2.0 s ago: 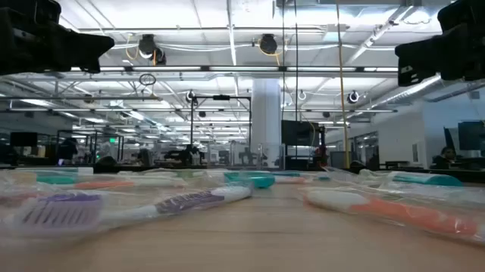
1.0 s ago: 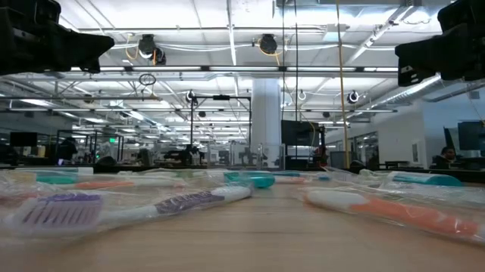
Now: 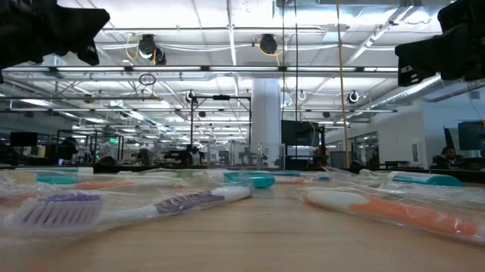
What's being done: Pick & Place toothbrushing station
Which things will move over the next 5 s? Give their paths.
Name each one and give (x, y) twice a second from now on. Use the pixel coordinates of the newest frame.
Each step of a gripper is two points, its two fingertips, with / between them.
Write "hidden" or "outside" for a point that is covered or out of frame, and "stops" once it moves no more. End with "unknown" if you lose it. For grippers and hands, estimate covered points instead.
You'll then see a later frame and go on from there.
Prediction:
green and white toothbrush: (175, 175) (175, 175) (175, 175) (175, 175) (175, 175) (175, 175) (175, 175) (175, 175) (175, 175) (175, 175) (175, 162)
robot's left gripper: (110, 16)/(107, 13) (114, 36)/(111, 34) (112, 36)/(109, 32) (118, 34)/(115, 30) (147, 52)/(146, 49) (181, 89)/(181, 86) (201, 127)/(202, 126) (210, 142)/(215, 141) (203, 170)/(209, 172) (204, 178)/(206, 179) (211, 158)/(211, 158)
robot's right gripper: (399, 72)/(399, 72) (387, 73)/(387, 73) (388, 69)/(388, 69) (377, 37)/(377, 37) (346, 60)/(346, 60) (323, 104)/(323, 104) (323, 121)/(323, 121) (324, 125)/(324, 125) stops

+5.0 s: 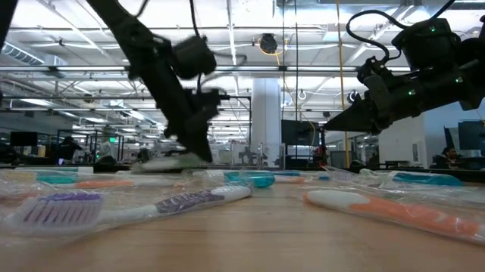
green and white toothbrush: (175, 162) (220, 85) (229, 114) (230, 126) (230, 135) (229, 142) stops
robot's left gripper: (211, 158)/(211, 158) (237, 69)/(237, 69) (239, 86)/(240, 86) (238, 120)/(240, 120) (219, 114)/(228, 117) (207, 103)/(216, 102) (164, 101)/(169, 98) (151, 92)/(156, 88) (148, 92)/(154, 89) (156, 86)/(162, 81) (158, 84)/(164, 79)
robot's right gripper: (325, 127)/(325, 127) (326, 129)/(326, 129) (326, 129)/(326, 129) (326, 129)/(326, 129) (326, 130)/(326, 130) (327, 132)/(327, 132) (327, 132)/(328, 133) (327, 132)/(330, 135) (345, 144)/(352, 145) (324, 123)/(329, 125) (297, 152)/(301, 150)

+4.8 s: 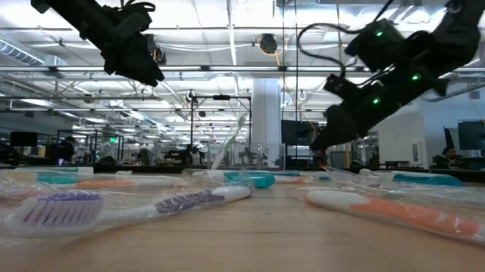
blue and white toothbrush: (286, 175) (286, 175) (284, 175) (268, 141) (267, 100) (274, 112) (279, 123) (278, 128) (276, 139) (277, 144) (277, 144)
robot's left gripper: (158, 85)/(164, 79) (158, 84)/(164, 79) (158, 84)/(164, 79) (158, 84)/(163, 79) (158, 84)/(163, 79) (158, 84)/(163, 79) (158, 84)/(163, 79) (158, 84)/(163, 79) (158, 84)/(163, 79) (159, 83)/(162, 76) (156, 77)/(157, 67)
robot's right gripper: (311, 148)/(316, 147) (306, 174)/(310, 170) (312, 180)/(312, 180) (293, 116)/(293, 116) (282, 75)/(282, 75) (294, 94)/(294, 94) (300, 99)/(300, 99) (293, 100)/(293, 100) (281, 108)/(281, 105) (278, 109)/(282, 105) (267, 114)/(266, 116)

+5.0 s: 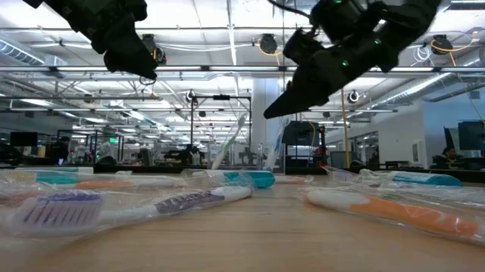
orange and white toothbrush: (99, 183) (99, 183) (99, 183) (100, 183) (101, 183) (121, 158) (176, 102) (216, 89) (214, 127) (214, 138) (214, 141)
robot's left gripper: (156, 77)/(157, 67) (145, 99)/(144, 88) (78, 146)/(64, 141) (80, 173)/(69, 175) (76, 192)/(69, 196) (62, 189)/(60, 190) (163, 87)/(162, 87) (198, 70)/(197, 70) (204, 101)/(204, 101) (219, 113)/(212, 116) (230, 95)/(223, 104)
robot's right gripper: (267, 114)/(266, 116) (294, 115)/(292, 119) (298, 108)/(295, 113) (298, 108)/(295, 113) (295, 97)/(292, 103) (295, 98)/(292, 103) (295, 98)/(292, 103) (298, 106)/(295, 112) (298, 107)/(295, 113) (299, 112)/(297, 117) (300, 115)/(298, 120)

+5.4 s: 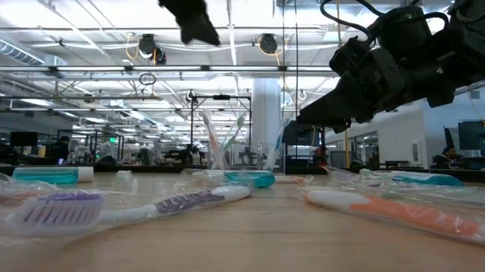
dark purple and white toothbrush: (359, 179) (359, 179) (359, 179) (359, 179) (359, 179) (358, 180) (333, 161) (263, 87) (265, 113) (268, 134) (272, 138)
robot's left gripper: (216, 37)/(218, 43) (156, 39)/(156, 35) (162, 63)/(162, 57) (166, 51)/(165, 44) (167, 45)/(166, 39) (169, 37)/(168, 32) (169, 38)/(168, 31) (169, 38)/(167, 30) (168, 37)/(166, 28) (167, 42)/(166, 34) (167, 42)/(165, 35)
robot's right gripper: (300, 116)/(298, 121) (300, 116)/(298, 121) (288, 90)/(291, 97) (225, 15)/(226, 22) (328, 146)/(332, 149) (341, 185)/(348, 189) (310, 162)/(311, 163) (251, 43)/(251, 43) (266, 76)/(266, 76) (261, 111)/(261, 111) (281, 110)/(281, 110)

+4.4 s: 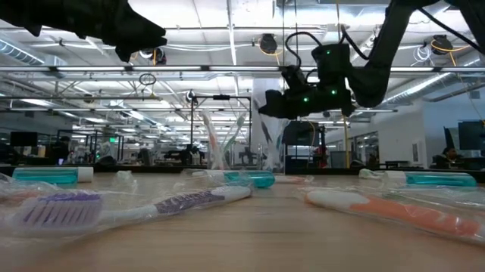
dark purple and white toothbrush: (267, 134) (271, 137) (276, 140) (280, 141) stops
robot's left gripper: (167, 41)/(166, 32) (167, 42)/(165, 35) (167, 43)/(165, 35) (165, 49)/(164, 41) (165, 51)/(163, 42) (150, 84)/(149, 76) (176, 89)/(175, 84) (195, 49)/(187, 36) (164, 69)/(133, 73) (167, 150)/(118, 160) (153, 234)/(108, 243)
robot's right gripper: (260, 110)/(260, 110) (280, 107)/(280, 107) (286, 121)/(288, 120) (297, 128)/(305, 125) (303, 118)/(310, 118) (299, 123)/(305, 126) (296, 114)/(299, 120) (297, 115)/(300, 121) (296, 114)/(299, 120) (297, 115)/(300, 122) (303, 115)/(305, 122)

